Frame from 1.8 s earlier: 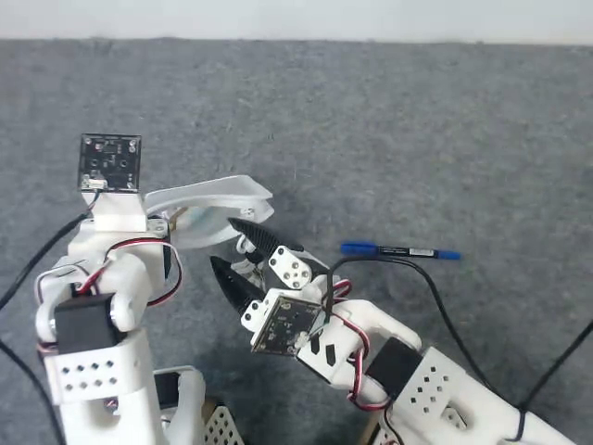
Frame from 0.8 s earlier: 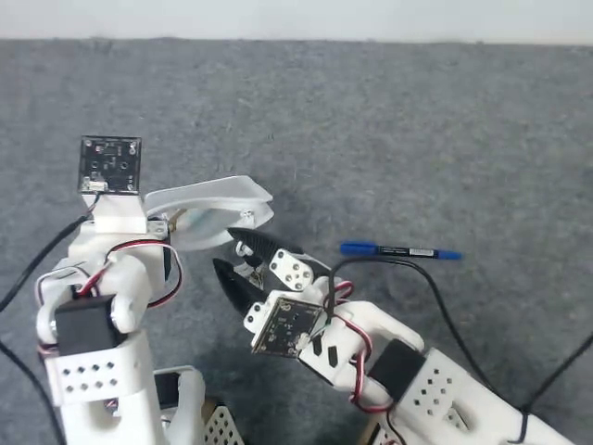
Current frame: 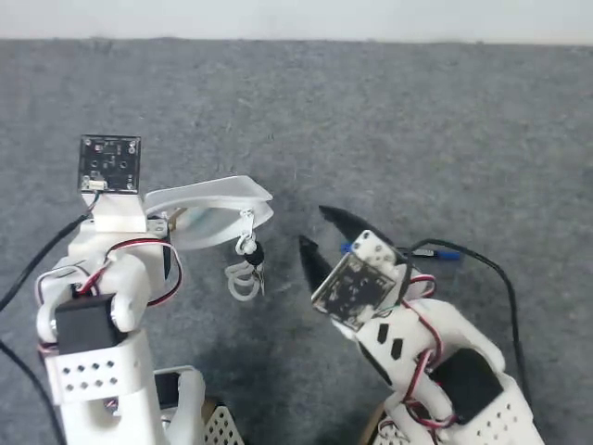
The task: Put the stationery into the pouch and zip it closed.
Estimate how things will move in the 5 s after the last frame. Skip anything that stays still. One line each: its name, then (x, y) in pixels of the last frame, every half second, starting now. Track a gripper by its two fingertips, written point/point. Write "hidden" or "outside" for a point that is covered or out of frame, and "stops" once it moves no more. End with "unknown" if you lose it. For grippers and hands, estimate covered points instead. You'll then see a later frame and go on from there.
blue marker: (400, 251) (400, 251) (400, 251) (400, 251) (400, 251) (400, 251) (398, 257) (392, 272) (377, 268) (368, 261) (362, 254)
translucent zipper pouch: (206, 211) (206, 210) (205, 210) (198, 211) (193, 212) stops
left gripper: (148, 214)/(154, 218) (148, 212)/(154, 216) (146, 212)/(152, 216) (141, 213)/(146, 217) (136, 214)/(142, 218) stops
right gripper: (299, 235)/(319, 206) (347, 235)/(372, 203) (347, 252)/(370, 221) (351, 258)/(371, 227) (354, 263)/(372, 232) (357, 262)/(372, 235) (360, 260)/(369, 242) (358, 260)/(365, 249) (350, 244)/(357, 236) (345, 227)/(354, 221) (342, 214)/(353, 210)

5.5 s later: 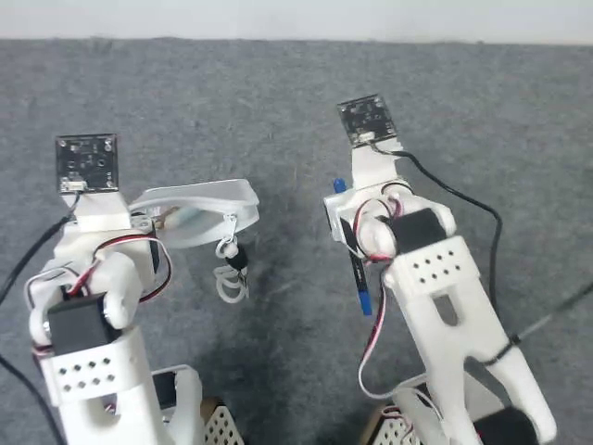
blue marker: (353, 246) (339, 245) (329, 243) (299, 237) (271, 233) (250, 227) (251, 212) (234, 201) (221, 203) (206, 210) (202, 219)
right gripper: (338, 204)/(350, 200) (320, 197)/(336, 194) (309, 197)/(326, 193) (281, 197)/(299, 191) (252, 204)/(272, 193) (232, 208)/(254, 194) (238, 196)/(264, 180) (223, 190)/(249, 175) (208, 199)/(230, 182) (193, 212)/(211, 196) (191, 226)/(214, 197)

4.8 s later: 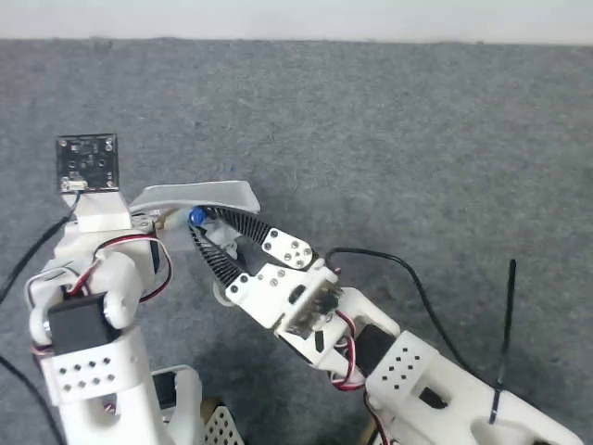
right gripper: (189, 223)/(204, 207) (195, 231)/(228, 184) (190, 237)/(208, 207) (197, 239)/(215, 208) (213, 255)/(230, 227) (226, 272)/(243, 244) (230, 273)/(251, 249) (228, 272)/(248, 249) (222, 270)/(239, 249) (221, 272)/(236, 252) (228, 278)/(243, 263)

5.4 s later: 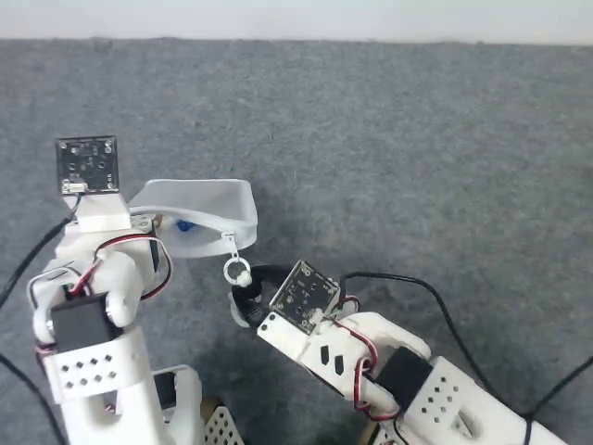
blue marker: (189, 218) (188, 217) (225, 228) (254, 236) hidden hidden hidden hidden hidden hidden hidden
translucent zipper pouch: (193, 217) (199, 218) (230, 209) (265, 205) (304, 225) (321, 232) (330, 216) (337, 208) (343, 205) (346, 203) (345, 197)
left gripper: (138, 214)/(144, 218) (153, 211)/(159, 215) (211, 199)/(218, 203) (270, 194)/(278, 198) (294, 200)/(314, 219) (265, 198)/(297, 235) (258, 219)/(277, 252) (276, 231)/(287, 260) (310, 232)/(320, 256) (326, 230)/(333, 242) (325, 222)/(330, 228)
right gripper: (234, 284)/(248, 271) (246, 293)/(257, 280) (250, 309)/(263, 294) (254, 323)/(268, 305) (259, 317)/(275, 299) (275, 296)/(292, 280) (297, 271)/(317, 257) (313, 260)/(335, 245) (326, 256)/(346, 240) (332, 254)/(352, 238) (340, 245)/(360, 229)

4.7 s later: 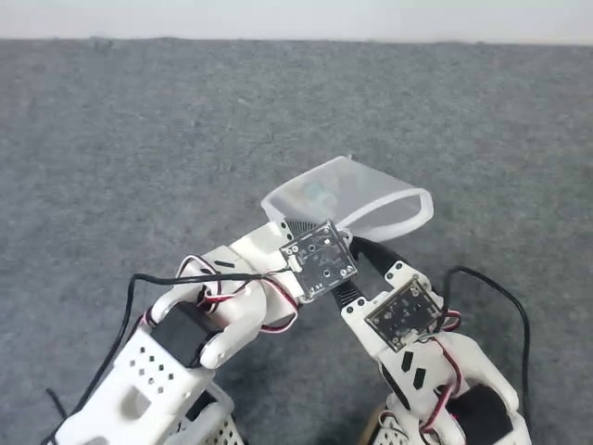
translucent zipper pouch: (347, 202) (344, 193) (343, 185) (343, 185) (343, 185) (343, 185) (342, 185) (342, 184) (337, 184) (317, 194) (320, 227)
left gripper: (328, 229)/(333, 235) (323, 218)/(328, 223) (318, 210)/(322, 215) (318, 210)/(322, 216) (318, 211)/(322, 217) (318, 211)/(322, 217) (316, 210)/(321, 216) (313, 209)/(318, 214) (301, 205)/(307, 210) (258, 197)/(294, 216) (243, 195)/(267, 207)
right gripper: (333, 254)/(353, 238) (346, 238)/(365, 222) (358, 206)/(380, 195) (376, 195)/(397, 185) (388, 189)/(408, 181) (411, 175)/(432, 168) (431, 165)/(451, 159) (448, 159)/(469, 154) (448, 159)/(469, 154) (422, 182)/(478, 175) (418, 185)/(456, 181)

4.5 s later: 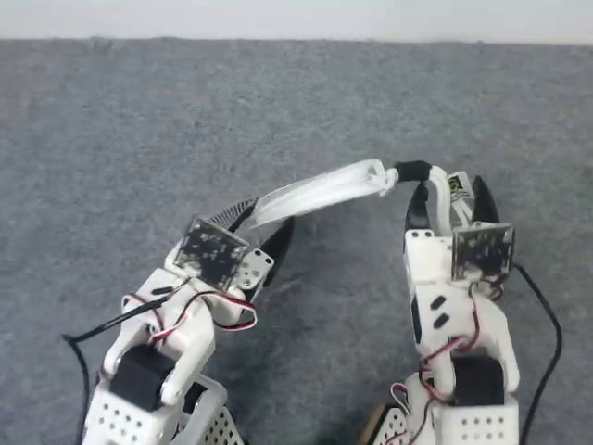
translucent zipper pouch: (317, 194) (320, 227) (324, 259) (326, 279) stops
left gripper: (258, 197)/(294, 216) (243, 195)/(267, 207) (227, 192)/(240, 197) (218, 189)/(222, 191) (198, 187)/(203, 187) (180, 211)/(184, 211) (185, 243)/(190, 244) (190, 269)/(195, 270) stops
right gripper: (422, 182)/(478, 175) (418, 185)/(456, 181) (415, 188)/(434, 186) (409, 195)/(416, 194) (449, 219)/(454, 218) (459, 243)/(464, 244) (461, 277)/(467, 278) (463, 304)/(469, 306) stops

